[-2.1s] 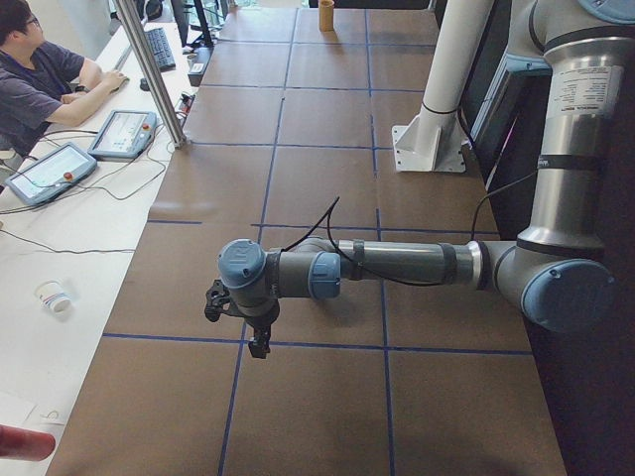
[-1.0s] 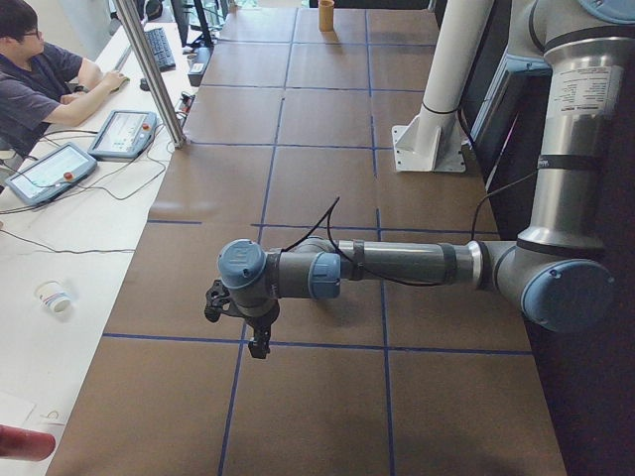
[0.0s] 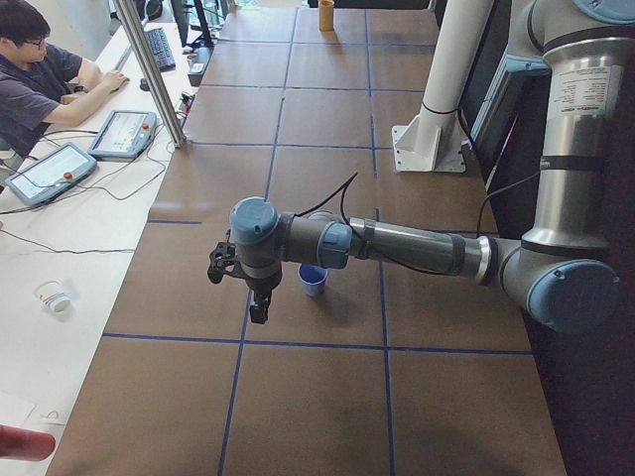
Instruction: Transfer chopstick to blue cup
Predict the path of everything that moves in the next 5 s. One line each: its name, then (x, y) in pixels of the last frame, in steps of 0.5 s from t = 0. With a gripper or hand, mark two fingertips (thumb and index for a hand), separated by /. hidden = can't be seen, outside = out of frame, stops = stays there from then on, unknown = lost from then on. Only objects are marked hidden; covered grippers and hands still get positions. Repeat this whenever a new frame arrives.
blue cup: (314, 278) (314, 278) (314, 278) (314, 278) (314, 278) (314, 278) (314, 278) (314, 278) (315, 262) (316, 228) (311, 169)
robot's left gripper: (265, 319)/(273, 285) (290, 292)/(293, 261) (311, 289)/(311, 259) (316, 293)/(317, 265) (319, 297)/(319, 269) (318, 299)/(318, 271) (315, 302)/(315, 275) (314, 298)/(314, 283) (315, 280)/(315, 278) (315, 232)/(315, 230) (314, 157)/(313, 156)

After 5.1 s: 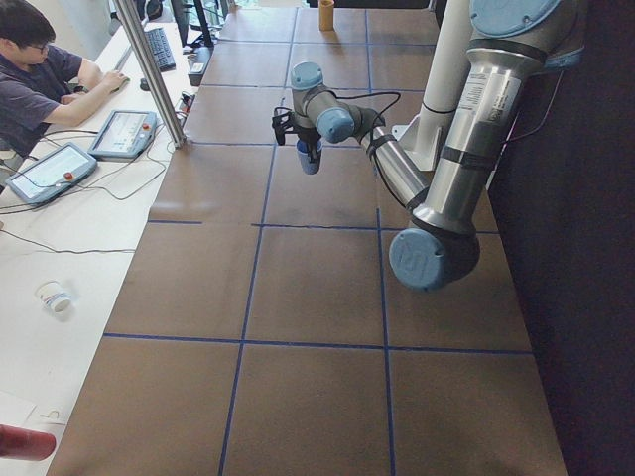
blue cup: (310, 157) (312, 135) (314, 129) (316, 133) stops
robot's left gripper: (315, 149)/(315, 148) (318, 132)/(318, 131) (318, 133)/(318, 132) (319, 135)/(319, 134) (321, 142)/(318, 131) (318, 130)/(311, 114) (323, 124)/(317, 105) (314, 126)/(308, 105) stops
robot's right gripper: (310, 5)/outside (310, 5)/outside (310, 5)/outside (310, 5)/outside (310, 5)/outside (307, 4)/outside (309, 5)/outside (322, 4)/outside (329, 2)/outside (322, 0)/outside (318, 1)/outside

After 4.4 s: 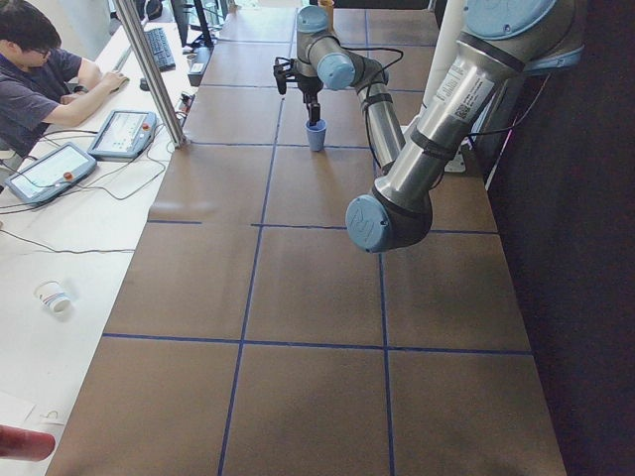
hand on the left: (67, 96)/(65, 102) (67, 96)/(65, 102) (67, 96)/(65, 102) (67, 96)/(65, 102) (67, 96)/(65, 102) (67, 96)/(64, 102) (67, 97)/(64, 103) (67, 94)/(63, 100) (67, 66)/(63, 65) (67, 38)/(63, 31) (71, 30)/(65, 20)
robot's left gripper: (313, 126)/(307, 105) (313, 126)/(307, 105) (313, 126)/(307, 105) (313, 127)/(307, 106) (315, 127)/(308, 107) (315, 128)/(308, 107) (315, 128)/(309, 107) (315, 128)/(309, 107) (315, 131)/(308, 111) (307, 146)/(303, 125) (294, 177)/(295, 156)
robot's right gripper: (323, 0)/outside (318, 1)/outside (319, 2)/outside (318, 2)/outside outside outside outside outside outside outside (267, 22)/(267, 21)

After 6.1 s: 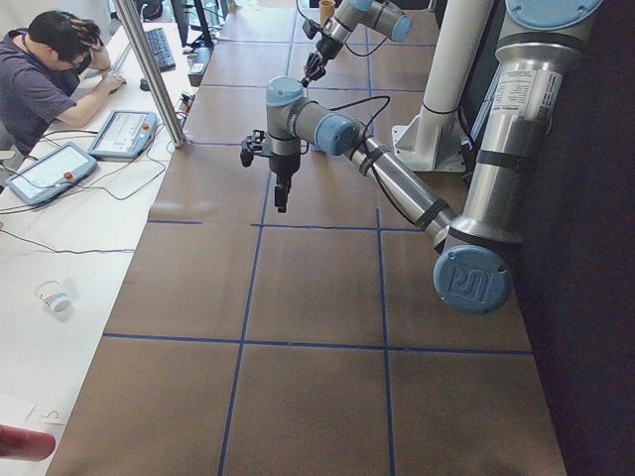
hand on the left: (83, 43)/(75, 28) (84, 43)/(76, 28) (85, 43)/(78, 29) (84, 42)/(78, 29) (81, 35)/(77, 24) (77, 29)/(75, 21) (74, 54)/(71, 53) (71, 79)/(67, 86) (70, 90)/(66, 100) stops
robot's left gripper: (283, 212)/(288, 190) (283, 212)/(288, 190) (282, 212)/(287, 190) (279, 216)/(284, 193) (262, 243)/(271, 218) (248, 301)/(261, 270) (269, 331)/(280, 297) (277, 348)/(285, 313) (278, 354)/(285, 319) (279, 356)/(286, 321) (281, 359)/(288, 323)
robot's right gripper: (303, 87)/(303, 86) (310, 95)/(309, 91) (314, 94)/(309, 82) (300, 76)/(296, 65) (287, 46)/(282, 36) (295, 16)/(288, 8) (308, 8)/(304, 1) (314, 8)/(313, 2) (318, 5)/outside stops

